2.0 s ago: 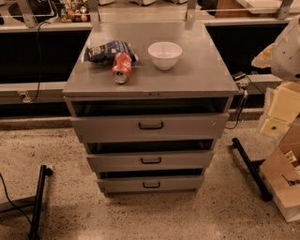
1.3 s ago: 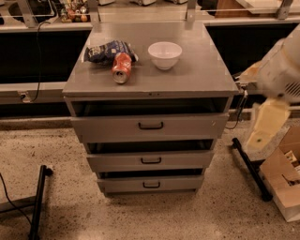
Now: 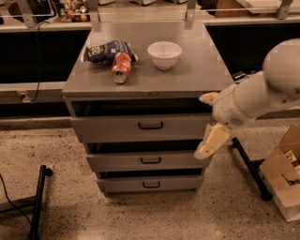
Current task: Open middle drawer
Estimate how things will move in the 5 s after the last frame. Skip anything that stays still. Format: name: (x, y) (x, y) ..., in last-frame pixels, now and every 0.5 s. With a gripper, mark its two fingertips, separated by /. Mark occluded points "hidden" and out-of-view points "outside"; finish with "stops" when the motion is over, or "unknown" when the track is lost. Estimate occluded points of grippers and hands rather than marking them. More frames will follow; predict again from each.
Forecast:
robot gripper: (199, 98)/(197, 157) (200, 96)/(194, 154) (201, 94)/(191, 151) (200, 93)/(187, 150) (197, 94)/(184, 151) (193, 100)/(180, 156) (185, 113)/(176, 168) (182, 124)/(176, 177) (180, 126)/(176, 179) (175, 131)/(174, 183) (174, 131)/(174, 183)

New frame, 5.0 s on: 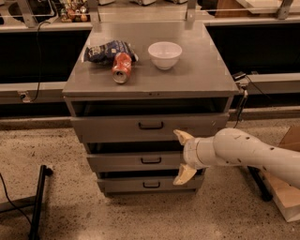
robot gripper: (174, 131)/(174, 183) (177, 136)/(181, 187) (177, 139)/(184, 190) (178, 143)/(186, 193) (179, 153)/(190, 202) (180, 157)/(193, 203) (182, 157)/(195, 202) (188, 148)/(200, 191) (186, 147)/(198, 189) (186, 146)/(198, 187) (186, 145)/(197, 185)

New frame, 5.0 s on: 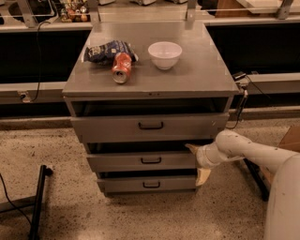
gray drawer with black handle: (150, 157) (150, 158) (150, 158) (151, 162) (151, 163) (151, 163) (151, 163) (151, 164) (151, 167) (151, 170) (152, 172)
robot gripper: (186, 145)/(197, 185) (186, 147)/(194, 181) (186, 150)/(191, 176) (187, 156)/(191, 178) (187, 153)/(194, 182) (186, 149)/(198, 188) (187, 150)/(199, 191) (188, 159)/(195, 193) (187, 167)/(194, 194) (186, 170)/(194, 197) (186, 165)/(197, 201)

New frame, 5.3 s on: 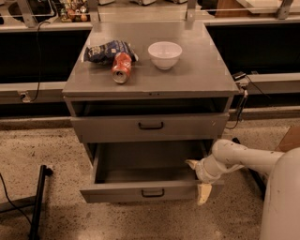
robot gripper: (185, 161)/(199, 204) (185, 161)/(197, 200) (185, 161)/(193, 188) (185, 160)/(189, 177) (185, 155)/(190, 172) (189, 165)/(191, 172) (189, 168)/(190, 171) (188, 170)/(189, 173) (186, 173)/(187, 175) (186, 174)/(187, 177) (186, 178)/(187, 180)

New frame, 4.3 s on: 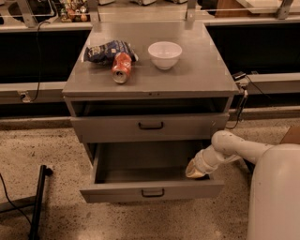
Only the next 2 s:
gray drawer with black handle: (152, 173) (152, 173) (153, 177) (153, 181) (153, 182)
robot gripper: (186, 173)/(187, 176) (186, 177)/(187, 179) (189, 183)/(191, 186) (192, 190)/(195, 193) (194, 194)/(196, 197)

